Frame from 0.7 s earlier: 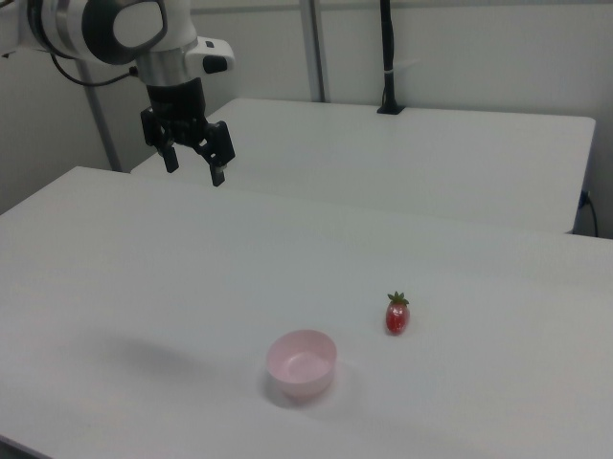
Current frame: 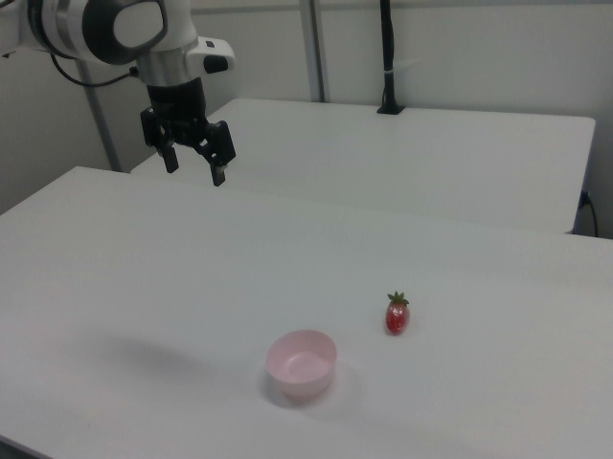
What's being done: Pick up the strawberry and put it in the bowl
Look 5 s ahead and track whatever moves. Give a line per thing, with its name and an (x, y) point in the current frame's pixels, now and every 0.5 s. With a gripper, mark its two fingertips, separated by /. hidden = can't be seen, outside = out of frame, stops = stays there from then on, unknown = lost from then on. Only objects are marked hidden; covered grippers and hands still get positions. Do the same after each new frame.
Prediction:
red strawberry: (397, 315) (397, 315) (397, 315) (397, 315) (397, 315) (395, 311) (391, 307) (363, 323) (324, 349) (307, 368) (305, 373)
black two-finger gripper: (172, 170)/(218, 185) (219, 185)/(268, 196) (265, 210)/(314, 219) (310, 252)/(354, 262) (356, 293)/(395, 305) (373, 304)/(404, 314) (380, 304)/(402, 312) (354, 323)/(376, 329) (311, 352)/(337, 357) (276, 317)/(318, 325) (249, 263)/(298, 275)

